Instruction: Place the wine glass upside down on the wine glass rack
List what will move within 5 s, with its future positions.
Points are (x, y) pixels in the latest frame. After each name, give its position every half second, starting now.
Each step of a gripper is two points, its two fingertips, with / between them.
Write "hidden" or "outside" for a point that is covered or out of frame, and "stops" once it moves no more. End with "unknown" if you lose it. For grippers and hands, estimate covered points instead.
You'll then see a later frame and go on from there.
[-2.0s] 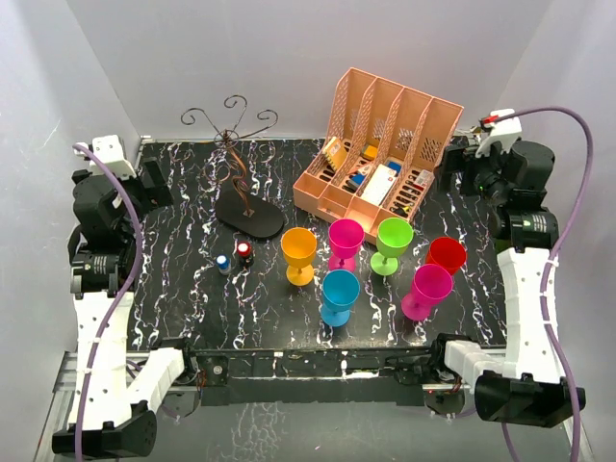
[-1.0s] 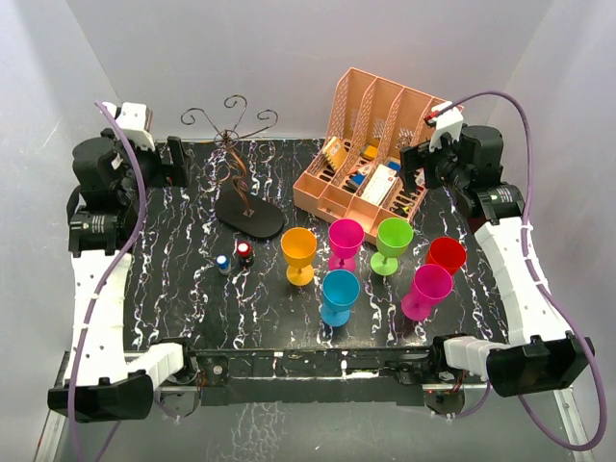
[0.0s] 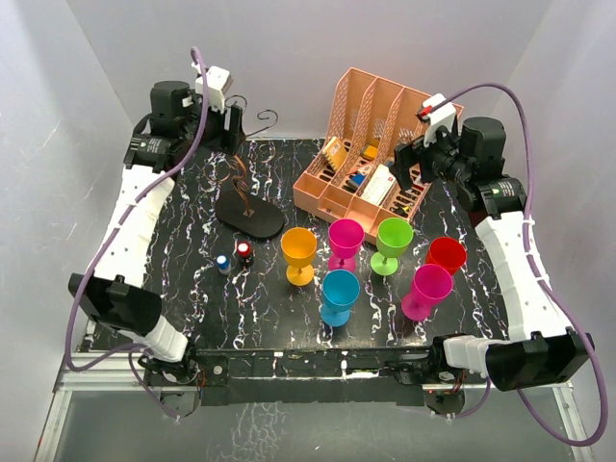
pink wine glass: (345, 244) (345, 244) (345, 244) (345, 244) (347, 239) (355, 152) (334, 90) (321, 95) (315, 99) (310, 98) (254, 81)
robot's left gripper: (221, 127)/(244, 136) (221, 128)/(245, 137) (218, 127)/(244, 137) (214, 125)/(244, 137) (206, 120)/(240, 135) (220, 105)/(253, 119) (264, 103)/(285, 110) (277, 103)/(286, 106) (281, 109)/(285, 110) (281, 110)/(282, 110) (230, 92)/(232, 92)
robot's right gripper: (390, 167)/(423, 147) (372, 190)/(397, 166) (349, 223)/(363, 206) (351, 224)/(359, 215) (356, 219)/(357, 218) (371, 136)/(373, 135) (362, 73)/(364, 72) (347, 81)/(349, 80) (343, 84)/(345, 82) (343, 84)/(345, 83) (333, 108)/(367, 81)

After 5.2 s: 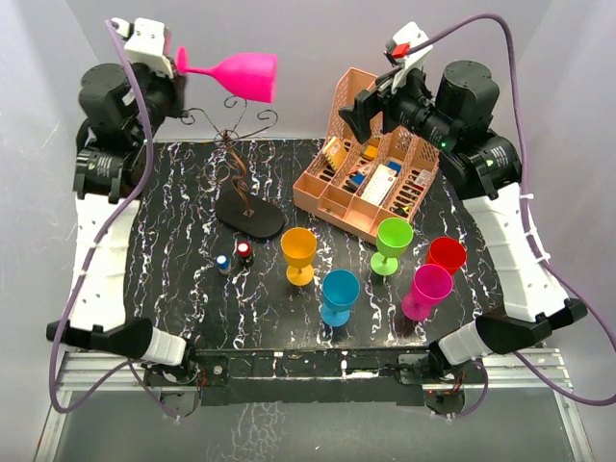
pink wine glass: (236, 75) (143, 71) (160, 72) (201, 88) (224, 110) (232, 120) (240, 130) (246, 135) (250, 135) (257, 131) (261, 126)
robot's left gripper: (185, 75)/(187, 76) (89, 78)/(91, 78) (127, 61)/(129, 62) (174, 64)/(175, 65) (200, 89)/(201, 90) (208, 99)/(209, 100) (218, 100)/(219, 102) (224, 105)/(225, 107) (228, 105)/(229, 106) (235, 101)/(235, 103) (238, 97)/(239, 98)
robot's right gripper: (339, 109)/(375, 81) (338, 117)/(371, 86) (336, 128)/(367, 98) (338, 143)/(367, 112) (338, 143)/(367, 112) (337, 146)/(366, 115) stops

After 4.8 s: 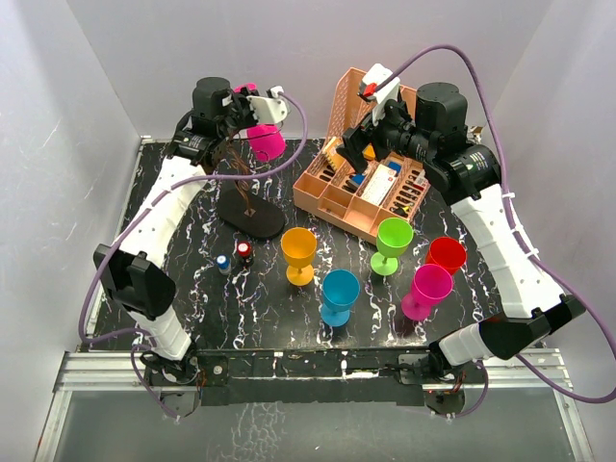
robot's left gripper: (239, 98)/(239, 99) (239, 94)/(239, 95) (243, 95)/(243, 96) (242, 98)/(243, 99) (239, 100)/(240, 102) (237, 102)/(237, 103) (238, 102)/(240, 106) (238, 107)/(241, 115) (233, 100)/(240, 114) (228, 105)/(249, 133) (221, 116)/(251, 146)
robot's right gripper: (337, 148)/(365, 117) (337, 150)/(365, 119) (337, 150)/(365, 119) (337, 150)/(365, 119) (337, 152)/(365, 120) (337, 151)/(365, 120) (337, 151)/(365, 120) (337, 151)/(365, 120) (337, 152)/(365, 120) (358, 175)/(387, 146) (396, 213)/(424, 194)

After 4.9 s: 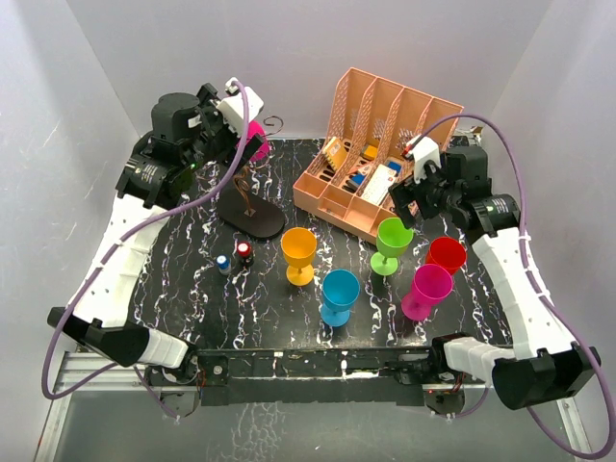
green wine glass: (391, 244) (391, 244) (389, 244) (378, 190) (360, 131) (345, 106) (340, 107) (337, 110) (329, 116) (260, 86) (151, 82)
robot's left gripper: (221, 115)/(251, 145) (221, 121)/(251, 151) (219, 121)/(250, 151) (207, 119)/(243, 146) (223, 111)/(258, 127) (269, 114)/(291, 117) (284, 113)/(300, 116) (293, 114)/(298, 115) (291, 115)/(292, 115) (216, 83)/(218, 83) (70, 76)/(73, 76)
robot's right gripper: (395, 210)/(425, 190) (397, 228)/(413, 218) (402, 229)/(404, 228) (394, 196)/(396, 195) (383, 101)/(385, 100) (371, 93)/(372, 92) (366, 95)/(368, 94) (364, 97)/(365, 96) (356, 107)/(371, 97) (368, 107)/(393, 91) (364, 114)/(388, 98)

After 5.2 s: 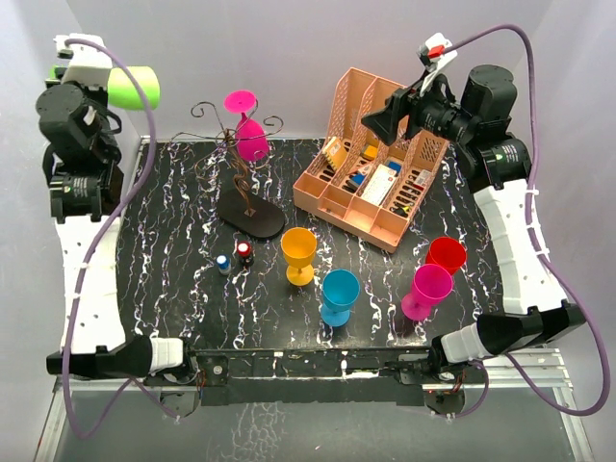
green wine glass: (115, 85) (143, 139) (177, 138) (199, 137) (202, 137) (207, 137) (213, 138) (217, 139) (217, 140) (215, 135) (214, 125)
robot's left gripper: (65, 90)/(67, 90) (114, 122)/(116, 123) (159, 106)/(160, 108) (180, 108)/(181, 110) (183, 103)/(184, 104) (191, 108)/(192, 110) (196, 106)/(197, 108) (204, 109)/(204, 110) (206, 108)/(206, 110) (203, 103)/(204, 105) (204, 95)/(204, 97)
robot's right gripper: (363, 117)/(385, 101) (361, 134)/(383, 117) (362, 138)/(384, 120) (362, 140)/(384, 122) stops

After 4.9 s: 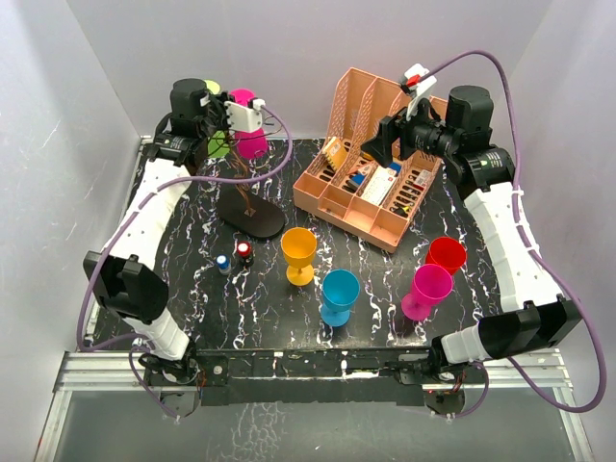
green wine glass: (214, 125) (214, 126) (210, 132) (206, 138) (210, 143) (208, 138) stops
orange wine glass: (299, 254) (299, 254) (299, 254) (299, 254) (299, 254) (299, 254) (299, 254) (299, 254) (299, 254) (302, 245) (314, 218)
robot's left gripper: (204, 94)/(204, 96) (201, 95)/(202, 97) (196, 99)/(197, 101) (193, 105)/(194, 107) (197, 112)/(198, 115) (193, 112)/(198, 124) (190, 112)/(203, 137) (172, 107)/(208, 140) (152, 114)/(195, 141) (148, 120)/(192, 143) (155, 106)/(200, 123)
robot's right gripper: (362, 145)/(384, 127) (362, 144)/(384, 126) (362, 144)/(384, 126) (363, 144)/(385, 126) (362, 146)/(385, 128) (363, 146)/(386, 127) (354, 167)/(374, 149) (308, 216)/(320, 197) (302, 239)/(310, 225) (306, 238)/(307, 235) (329, 191)/(330, 189)

